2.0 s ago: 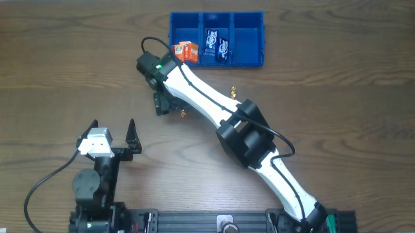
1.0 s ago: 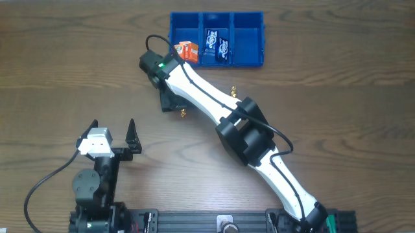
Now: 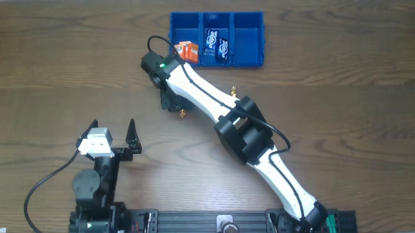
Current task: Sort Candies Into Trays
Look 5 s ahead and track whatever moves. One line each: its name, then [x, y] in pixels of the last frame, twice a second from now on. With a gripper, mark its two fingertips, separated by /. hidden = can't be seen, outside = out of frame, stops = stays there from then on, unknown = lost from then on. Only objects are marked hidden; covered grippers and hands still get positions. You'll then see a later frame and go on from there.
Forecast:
gold-wrapped candy: [182, 109] [190, 98] hidden hidden [243, 57] [243, 57] hidden hidden hidden hidden hidden
robot's right gripper: [180, 109]/[186, 109] [190, 90]/[195, 89] [246, 14]/[251, 15] [243, 30]/[248, 31] [231, 29]/[261, 32] [229, 56]/[262, 56] [216, 100]/[246, 99] [220, 108]/[249, 109] [225, 107]/[244, 108] [229, 108]/[241, 109] [234, 109]/[237, 109]

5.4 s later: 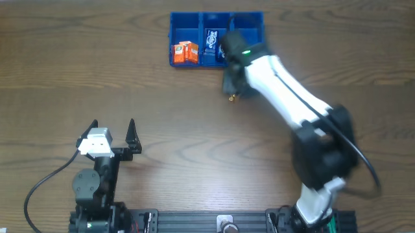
gold-wrapped candy: [233, 94] [233, 94] [233, 94] [233, 94] [233, 94] [233, 94] [233, 94] [233, 94] hidden hidden [242, 52]
robot's right gripper: [238, 87]/[241, 87] [254, 12]/[257, 12] [247, 24]/[254, 25] [235, 29]/[266, 32] [222, 72]/[253, 75] [220, 88]/[249, 91] [224, 93]/[244, 95] [232, 94]/[236, 95] [246, 32]/[251, 33] [254, 17]/[260, 18] [240, 17]/[266, 20]

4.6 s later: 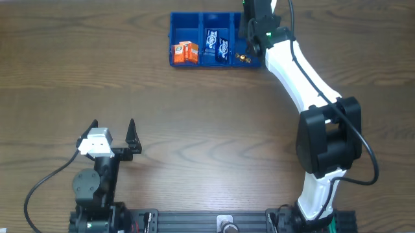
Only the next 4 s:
robot's right gripper: [254, 17]/[259, 18] [237, 17]/[268, 20] outside [312, 85]/[352, 90] [298, 115]/[334, 116] [295, 114]/[330, 114] [293, 117]/[326, 118] stops

